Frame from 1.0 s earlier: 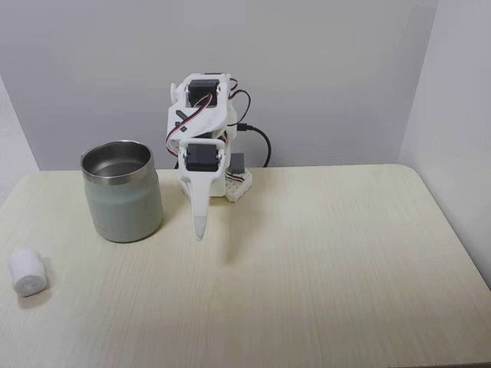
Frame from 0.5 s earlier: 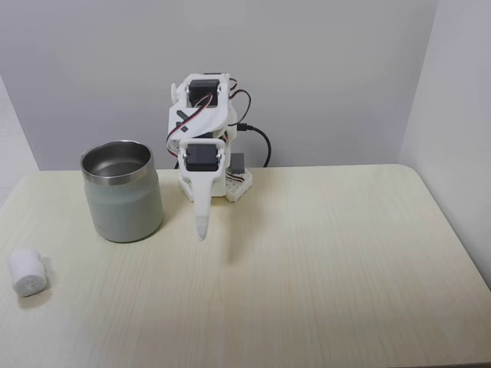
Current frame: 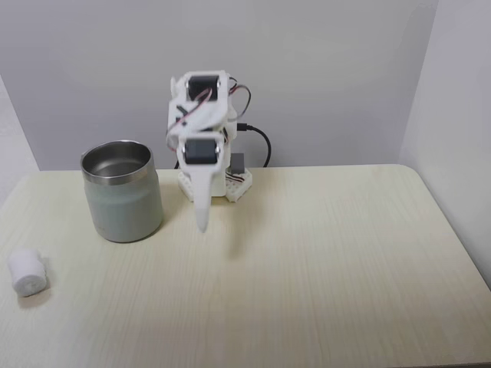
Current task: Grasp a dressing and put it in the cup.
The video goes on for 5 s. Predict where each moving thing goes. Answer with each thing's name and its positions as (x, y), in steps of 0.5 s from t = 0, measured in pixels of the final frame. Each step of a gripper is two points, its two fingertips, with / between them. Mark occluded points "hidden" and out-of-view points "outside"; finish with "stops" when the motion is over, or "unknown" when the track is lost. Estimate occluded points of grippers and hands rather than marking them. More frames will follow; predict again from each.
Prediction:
white gauze roll: (27, 272) (27, 272) (27, 272) (27, 272) (25, 263) (17, 217) (22, 165) (73, 113) (102, 135) (109, 142) hidden
white robot gripper: (203, 232)/(203, 228) (107, 206)/(134, 203) (52, 222)/(91, 212) (24, 264)/(66, 245) (1, 287)/(44, 261) (1, 232)/(32, 215) (12, 175)/(33, 166) (68, 127)/(81, 121) (97, 147)/(110, 140) (100, 154)/(118, 148) (86, 157)/(119, 152)

